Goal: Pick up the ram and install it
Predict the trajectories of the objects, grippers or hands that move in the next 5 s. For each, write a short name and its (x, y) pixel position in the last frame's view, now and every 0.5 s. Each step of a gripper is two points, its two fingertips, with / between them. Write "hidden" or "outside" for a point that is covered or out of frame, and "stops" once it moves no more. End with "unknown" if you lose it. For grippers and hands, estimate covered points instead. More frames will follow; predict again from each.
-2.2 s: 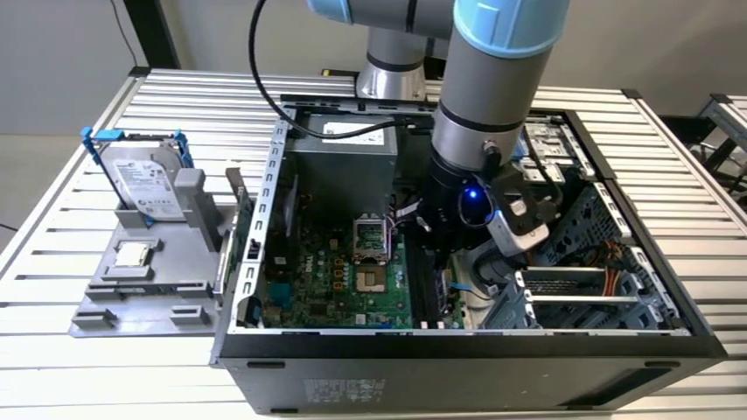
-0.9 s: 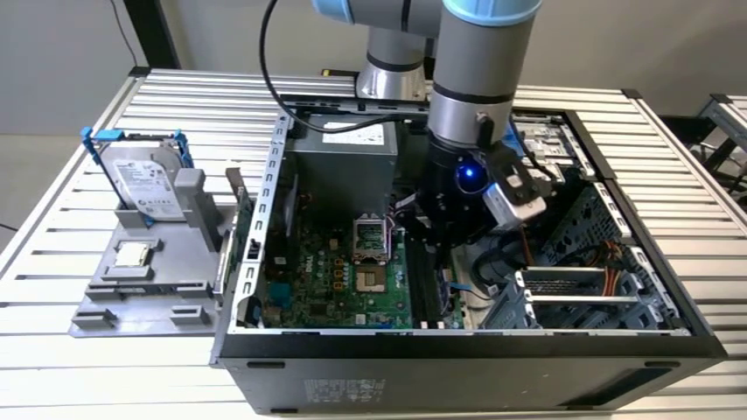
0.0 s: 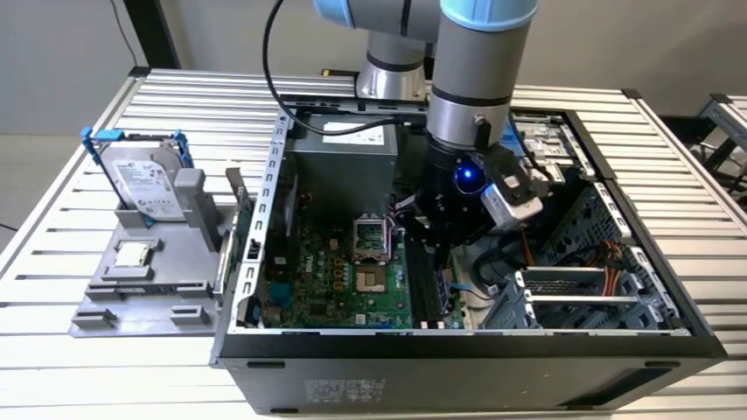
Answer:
gripper: (438, 264)/(438, 264) (438, 264)/(438, 264) (437, 265)/(437, 265) (436, 265)/(436, 265) (436, 265)/(436, 265) (436, 267)/(436, 267) (434, 267)/(434, 267) (433, 270)/(433, 270) (433, 270)/(433, 270) (466, 263)/(402, 263) (468, 257)/(404, 257)

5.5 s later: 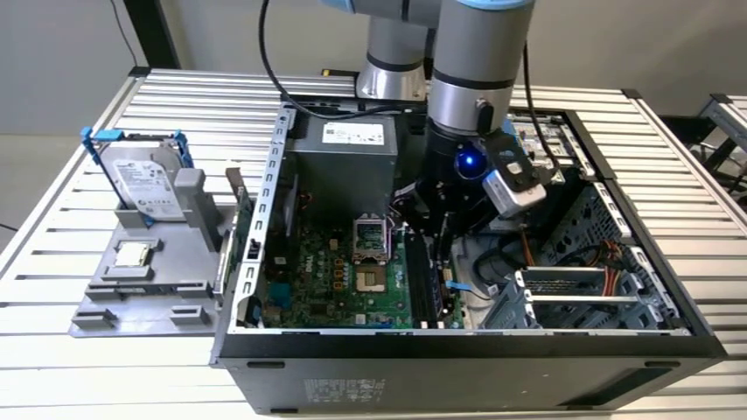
gripper: (473, 247)/(406, 247) (473, 244)/(406, 244) (438, 252)/(438, 252) (438, 252)/(438, 252) (437, 252)/(437, 252) (437, 252)/(437, 252) (435, 250)/(435, 250) (432, 242)/(432, 242) (431, 233)/(431, 233) (432, 225)/(432, 225) (436, 222)/(436, 222)

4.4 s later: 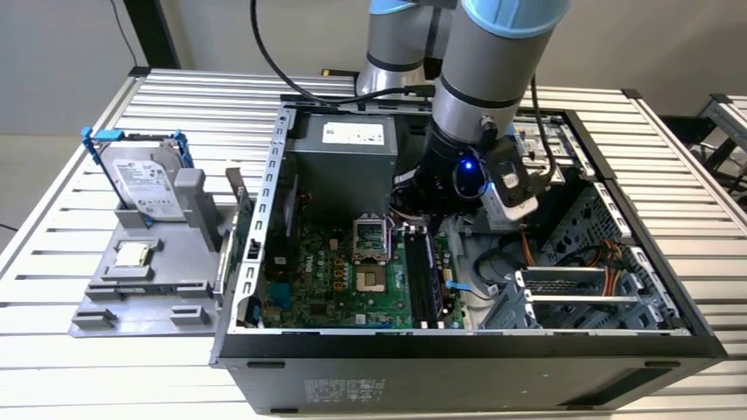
gripper: (432, 226)/(432, 226) (435, 223)/(435, 223) (439, 222)/(439, 222) (442, 226)/(442, 226) (444, 232)/(444, 232) (446, 228)/(446, 228) (450, 219)/(450, 219) stops

